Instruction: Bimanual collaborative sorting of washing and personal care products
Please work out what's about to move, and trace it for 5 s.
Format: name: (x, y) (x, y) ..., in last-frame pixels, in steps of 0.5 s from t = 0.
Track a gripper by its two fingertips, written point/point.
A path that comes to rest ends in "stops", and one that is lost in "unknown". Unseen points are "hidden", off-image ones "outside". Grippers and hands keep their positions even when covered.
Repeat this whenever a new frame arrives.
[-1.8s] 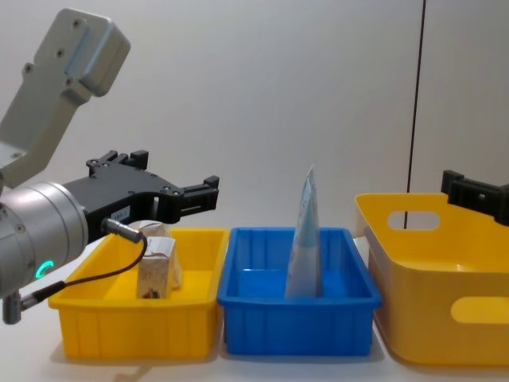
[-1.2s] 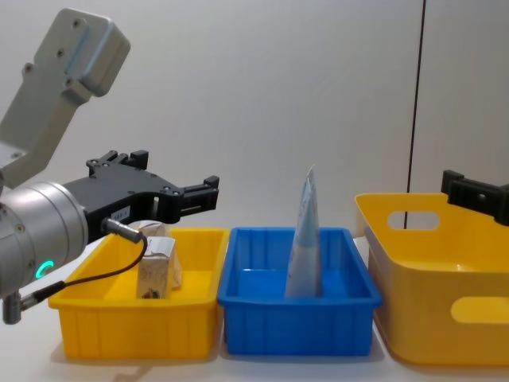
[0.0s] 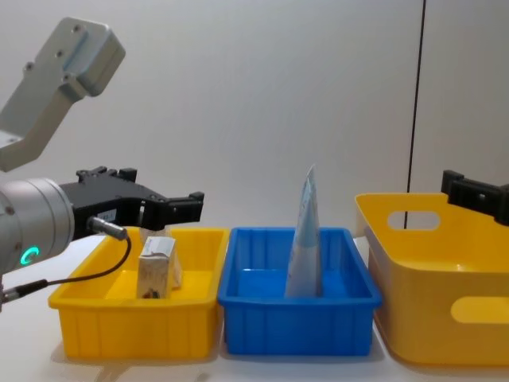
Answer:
left gripper: (130, 174)/(198, 200) (130, 194)/(197, 220) (131, 215)/(196, 240) (132, 225)/(196, 249) (133, 231)/(197, 257) (129, 236)/(194, 261) (124, 239)/(188, 262) (126, 243)/(189, 263) (130, 246)/(184, 263) (134, 249)/(178, 263) (135, 248)/(169, 258)

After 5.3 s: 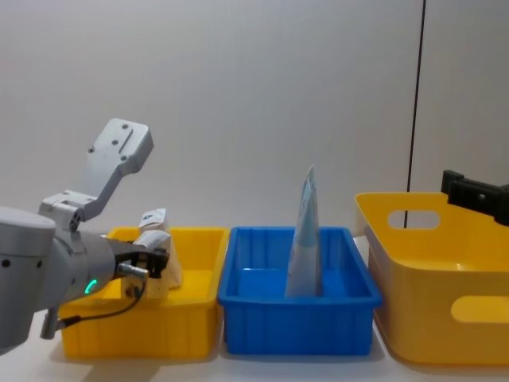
white floral-patterned soap box: (146, 270) (133, 244) (127, 185) (137, 145) (162, 129) (186, 124) (213, 135) (244, 157) (275, 178) (272, 189) (270, 192)
left gripper: (135, 246)/(163, 255) (125, 213)/(150, 220) (115, 154)/(140, 162) (122, 112)/(147, 120) (148, 94)/(170, 101) (174, 85)/(192, 93) (202, 92)/(219, 103) (234, 110)/(249, 123) (265, 127)/(280, 143) (261, 137)/(277, 154) (260, 141)/(276, 158)
right gripper: (446, 181)/(507, 175) (446, 181)/(507, 175) (446, 181)/(507, 175) (446, 181)/(507, 175) (446, 181)/(507, 175) (446, 181)/(507, 175) (446, 181)/(507, 175) (446, 181)/(507, 175) (446, 181)/(507, 175) (444, 171)/(507, 165) (443, 146)/(502, 137)

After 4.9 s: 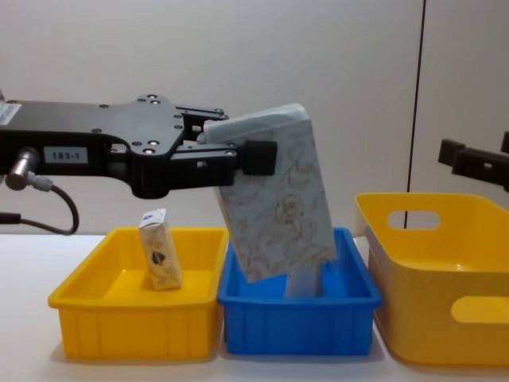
white floral-patterned soap box: (270, 192) (270, 193) (270, 193) (270, 193) (270, 193) (270, 193) (270, 193) (270, 193) (270, 193) (285, 185) (303, 175)
left gripper: (260, 141)/(276, 158) (259, 142)/(275, 159) (259, 142)/(275, 159) (259, 142)/(275, 159) (259, 142)/(275, 159) (259, 142)/(275, 159) (259, 142)/(275, 159) (259, 142)/(275, 159) (259, 142)/(275, 159) (258, 137)/(276, 164) (257, 130)/(278, 170)
right gripper: (442, 150)/(505, 142) (445, 128)/(491, 119) (442, 131)/(467, 116) (431, 155)/(433, 129) (404, 201)/(391, 161) (371, 227)/(355, 179) (334, 242)/(318, 189) (296, 252)/(285, 193) (262, 247)/(260, 209) (268, 236)/(267, 206) (285, 224)/(282, 198)

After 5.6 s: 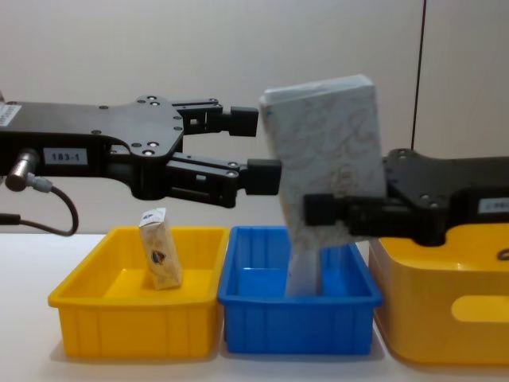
white floral-patterned soap box: (326, 162) (388, 146) (450, 131) (483, 134) (497, 144) (502, 154) (507, 164) (490, 156) (461, 140) (454, 148) (444, 202)
right gripper: (305, 210)/(301, 187) (364, 189)/(366, 171) (422, 168)/(431, 155) (457, 167)/(471, 156) (474, 171)/(490, 163) (484, 177)/(498, 170) (494, 183)/(507, 178) (471, 172)/(496, 168) (443, 159)/(468, 156) (435, 157)/(462, 153) (422, 164)/(461, 156)

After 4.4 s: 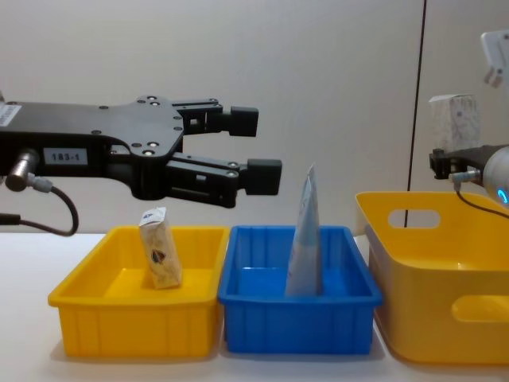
white floral-patterned soap box: (456, 137) (446, 191) (434, 238) (426, 261) (422, 270) (419, 276) (419, 276) (419, 276) hidden hidden hidden
right gripper: (437, 156)/(462, 153) (425, 163)/(461, 155) (413, 163)/(468, 151) (412, 151)/(479, 137) (417, 133)/(489, 120) (416, 132)/(493, 119) (383, 169)/(465, 156) (351, 199)/(433, 185) (335, 216)/(413, 201) (327, 221)/(402, 205) (329, 220)/(403, 204)

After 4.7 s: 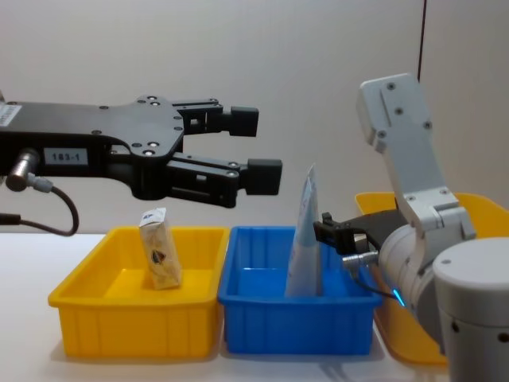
white and light blue tube: (302, 247) (302, 247) (302, 247) (302, 247) (302, 247) (303, 247) (306, 248) (309, 249) (314, 245) (320, 220) (319, 172)
right gripper: (326, 220)/(400, 205) (331, 220)/(404, 203) (332, 221)/(404, 202) (312, 221)/(382, 203) (293, 222)/(361, 203) (283, 221)/(342, 204) (290, 216)/(332, 204) (297, 211)/(321, 205) (306, 202)/(321, 199) (317, 171)/(332, 168) (322, 119)/(337, 117)

